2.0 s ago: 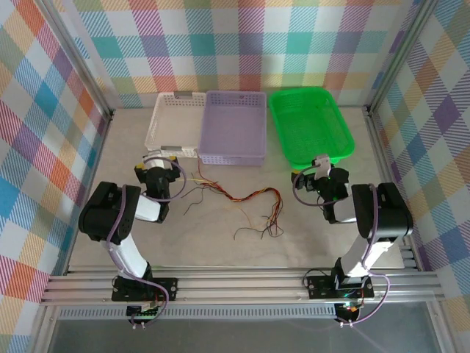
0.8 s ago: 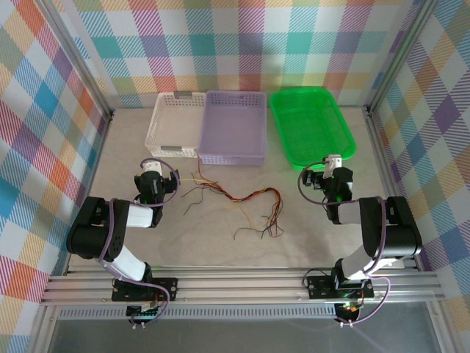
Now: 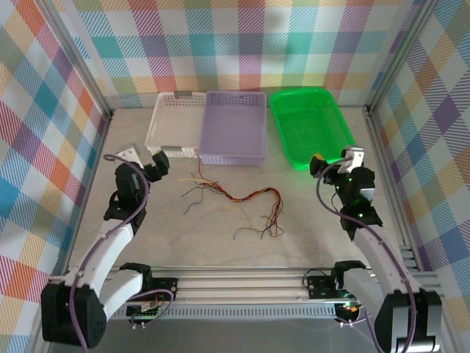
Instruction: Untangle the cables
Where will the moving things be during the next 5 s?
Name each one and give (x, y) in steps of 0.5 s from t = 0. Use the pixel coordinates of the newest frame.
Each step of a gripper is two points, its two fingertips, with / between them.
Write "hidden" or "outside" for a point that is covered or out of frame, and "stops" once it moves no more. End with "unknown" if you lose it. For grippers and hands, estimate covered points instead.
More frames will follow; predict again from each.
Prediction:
robot's left gripper: (132, 162)/(158, 153) (119, 181)/(139, 160) (153, 204)/(175, 190) (168, 218)/(192, 208) (176, 219)/(200, 210) (181, 220)/(205, 213) (182, 219)/(206, 212) (182, 219)/(206, 212) (184, 218)/(208, 211) (198, 208)/(220, 201) (211, 204)/(233, 205)
robot's right gripper: (318, 155)/(344, 157) (307, 157)/(326, 164) (269, 192)/(294, 192) (262, 208)/(288, 206) (263, 207)/(289, 206) (268, 198)/(291, 198) (268, 199)/(284, 198) (277, 199)/(280, 199) (276, 198)/(276, 198) (266, 189)/(266, 189) (257, 187)/(257, 187)

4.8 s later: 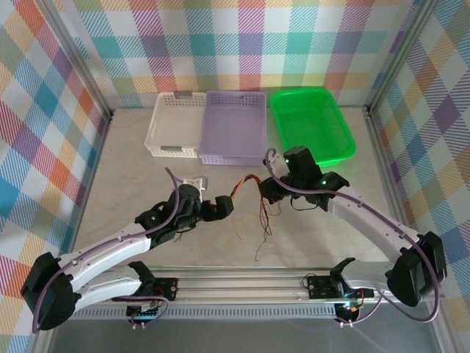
tangled red and black cable bundle: (242, 204) (242, 203) (241, 203) (240, 203) (240, 199) (241, 190) (242, 180) (242, 175) (240, 184) (239, 187) (239, 188)
yellow cable: (242, 203) (242, 202) (241, 202) (239, 201) (238, 198) (237, 191) (236, 184) (235, 182) (235, 190) stops
yellow cable: (237, 198) (237, 198) (236, 198) (235, 198) (235, 196) (237, 189) (238, 182) (239, 179) (239, 187) stops
robot's left gripper: (209, 205)/(231, 202) (212, 204)/(234, 207) (218, 202)/(233, 205) (228, 202)/(228, 202) (227, 194)/(227, 194) (234, 187)/(235, 187) (238, 185)/(239, 185) (239, 183)/(239, 183) (224, 191)/(242, 183) (194, 193)/(215, 188) (197, 189)/(217, 186)
robot's right gripper: (259, 188)/(259, 188) (255, 187)/(255, 187) (254, 189)/(254, 189) (254, 190)/(254, 189) (253, 189)/(265, 182) (251, 204)/(259, 196) (233, 210)/(241, 202) (235, 202)/(236, 202) (236, 206)/(237, 205) (239, 206)/(239, 205) (239, 211)/(239, 211)

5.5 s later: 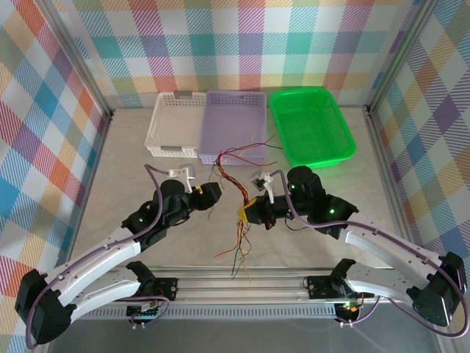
tangled red and black cable bundle: (239, 189) (241, 189) (243, 189) (245, 190) (216, 204) (228, 191) (229, 192) (236, 193) (240, 190) (244, 188) (248, 185)
yellow cable: (235, 193) (238, 193) (241, 193) (245, 193) (224, 201) (236, 189) (234, 188) (237, 186) (239, 183) (241, 181) (242, 178)
yellow cable: (239, 192) (242, 192) (244, 192) (246, 193) (219, 201) (235, 188) (234, 188) (239, 189) (243, 185) (247, 182) (251, 178)
robot's left gripper: (206, 187)/(219, 185) (212, 187)/(217, 186) (212, 184)/(213, 184) (209, 185)/(209, 185) (212, 173)/(212, 173) (223, 165)/(223, 165) (228, 163)/(228, 163) (233, 162)/(233, 162) (234, 162)/(234, 162) (232, 163)/(233, 163) (212, 159)/(212, 159)
robot's right gripper: (238, 213)/(239, 212) (238, 214)/(238, 214) (248, 199)/(248, 199) (252, 202)/(253, 202) (250, 206)/(260, 205) (237, 215)/(244, 206) (209, 213)/(220, 203) (196, 204)/(209, 195) (199, 192)/(216, 186) (201, 186)/(212, 183) (227, 195)/(228, 195)

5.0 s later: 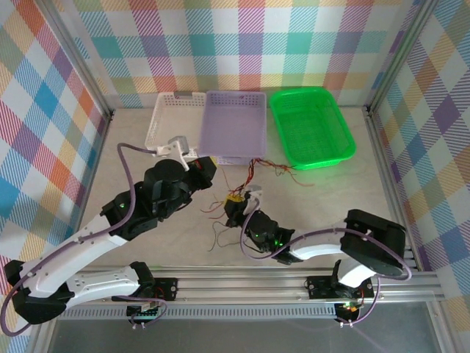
tangled red and black cable bundle: (248, 185) (268, 187) (289, 195) (300, 200) (296, 198) (290, 194) (289, 187) (289, 180) (289, 178) (288, 180) (283, 183)
yellow cable: (242, 178) (234, 168) (198, 163) (180, 152) (200, 129) (211, 105) (231, 112) (238, 131) (236, 133) (230, 132) (229, 132)
yellow cable: (251, 178) (265, 175) (286, 180) (301, 185) (298, 185) (292, 184) (290, 176) (290, 168) (290, 168) (288, 170) (285, 173)
robot's left gripper: (212, 159)/(212, 159) (173, 145)/(174, 145) (138, 138)/(138, 138) (133, 131)/(134, 131) (161, 103)/(161, 103) (189, 69)/(189, 69) (220, 71)/(220, 71) (231, 104)/(231, 104) (225, 110)/(238, 109) (215, 101)/(239, 98) (188, 131)/(210, 123)
robot's right gripper: (228, 196)/(229, 195) (275, 203)/(276, 203) (313, 206)/(313, 206) (311, 210)/(311, 210) (300, 201)/(301, 201) (290, 195)/(291, 195) (289, 184)/(290, 184) (291, 178)/(292, 178) (291, 178)/(292, 178) (289, 179)/(290, 179) (283, 182)/(284, 182)

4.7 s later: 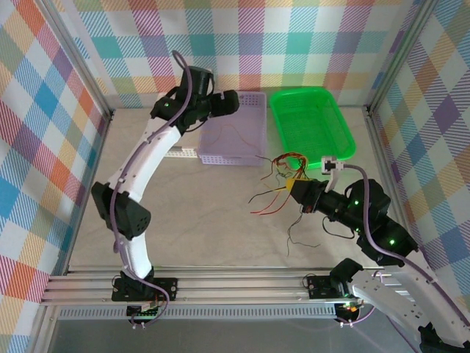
tangled red and black cable bundle: (286, 181) (282, 185) (281, 185) (281, 185) (282, 185) (286, 188) (286, 189) (283, 188) (276, 191) stops
yellow cable: (286, 171) (283, 174) (283, 175) (283, 175) (283, 176) (288, 179) (288, 180) (286, 179) (278, 182) stops
robot's left gripper: (208, 105)/(232, 100) (176, 142)/(195, 131) (186, 146)/(197, 139) (192, 142)/(193, 141) (204, 123)/(204, 123) (230, 143)/(233, 142) (219, 138)/(242, 132) (217, 140)/(238, 129) (238, 170)/(249, 164) (250, 181)/(258, 177) (257, 194)/(265, 193)
robot's right gripper: (286, 180)/(287, 180) (282, 182)/(283, 182) (281, 183)/(282, 183) (281, 183)/(282, 183) (282, 183)/(282, 183) (287, 187)/(288, 187) (287, 188)/(288, 188) (284, 186)/(284, 186) (277, 188)/(277, 188) stops

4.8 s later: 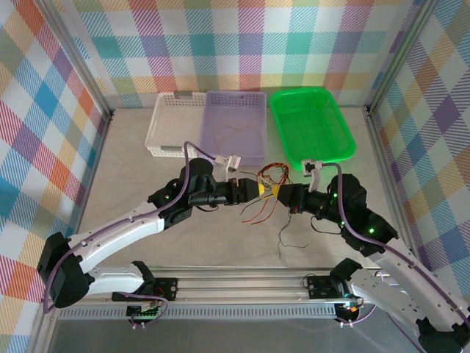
tangled red and black cable bundle: (274, 191) (273, 190) (270, 194) (267, 198) (265, 201) (269, 200) (279, 196) (285, 192) (299, 193) (304, 196) (307, 196)
yellow cable: (275, 182) (274, 182) (270, 186) (265, 189) (261, 191) (261, 192) (256, 189) (242, 185) (224, 182) (180, 178) (170, 181)
robot's left gripper: (257, 192)/(264, 190) (260, 196)/(264, 195) (259, 194)/(259, 194) (247, 195)/(247, 195) (241, 191)/(241, 191) (240, 192)/(240, 192) (197, 182)/(197, 182) (170, 172)/(170, 172) (134, 168)/(134, 168) (94, 165)/(94, 165) (33, 168)/(33, 168)
robot's right gripper: (273, 187)/(274, 187) (273, 186)/(273, 186) (271, 190)/(271, 190) (268, 199)/(277, 198) (267, 207)/(278, 205) (267, 202)/(268, 202) (302, 195)/(303, 195) (317, 192)/(318, 192) (333, 198)/(334, 198) (339, 201)/(340, 202) (345, 203)/(345, 204)

